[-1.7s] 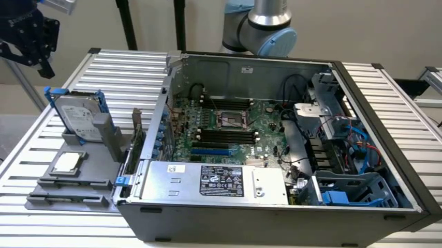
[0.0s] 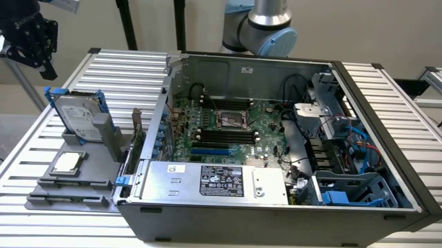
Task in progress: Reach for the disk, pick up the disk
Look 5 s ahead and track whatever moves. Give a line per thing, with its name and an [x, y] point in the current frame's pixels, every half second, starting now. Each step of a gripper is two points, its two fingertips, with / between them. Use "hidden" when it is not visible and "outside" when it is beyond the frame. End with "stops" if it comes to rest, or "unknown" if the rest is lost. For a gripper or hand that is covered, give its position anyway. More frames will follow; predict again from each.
gripper: [51, 77]/[51, 78] [53, 78]/[53, 78] [55, 77]/[52, 79] [58, 74]/[49, 83] [61, 74]/[49, 87] [63, 76]/[50, 91] [65, 80]/[52, 95] [67, 83]/[54, 98] [68, 87]/[56, 102] [69, 90]/[58, 105] [71, 93]/[60, 108]

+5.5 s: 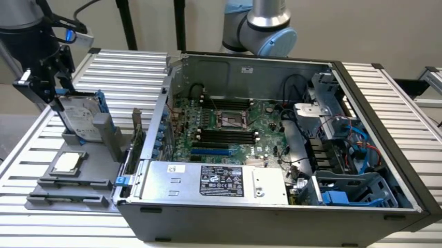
gripper: [71, 94]/[60, 109] [71, 95]/[60, 111] [71, 95]/[60, 111] [70, 97]/[61, 110] [70, 99]/[63, 109] [69, 100]/[64, 108] stops

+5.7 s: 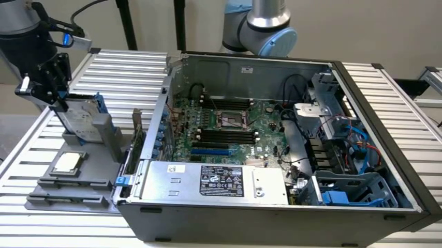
hard disk in blue caddy: [80, 118] [80, 118] [80, 117] [79, 113] [77, 107] [75, 99] [74, 91] [76, 83] [79, 75] [85, 67] [92, 60]
gripper: [68, 103]/[63, 110] [68, 103]/[63, 110] [68, 102]/[63, 109] [65, 98]/[60, 105] [62, 91]/[56, 98] [57, 82]/[52, 89] [54, 73]/[48, 80] [53, 63]/[47, 70] [58, 55]/[52, 62] [64, 47]/[59, 54] [73, 38]/[67, 45]

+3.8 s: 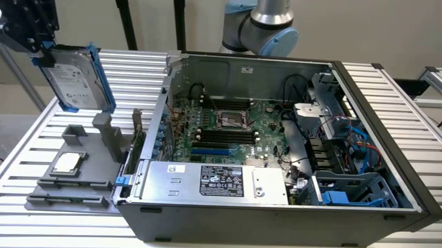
hard disk in blue caddy: [77, 78] [83, 70] [89, 63] [98, 58] [107, 53] [116, 49] [125, 44] [136, 44] [147, 47] [158, 50] [171, 54]
gripper: [56, 58]/[50, 65] [62, 50]/[56, 57] [69, 42]/[63, 49] [78, 32]/[72, 40] [86, 23]/[81, 30] [96, 17]/[91, 24] [107, 16]/[102, 24] [118, 18]/[114, 25] [129, 20]/[125, 28] [139, 24]/[135, 32] [150, 28]/[147, 37]

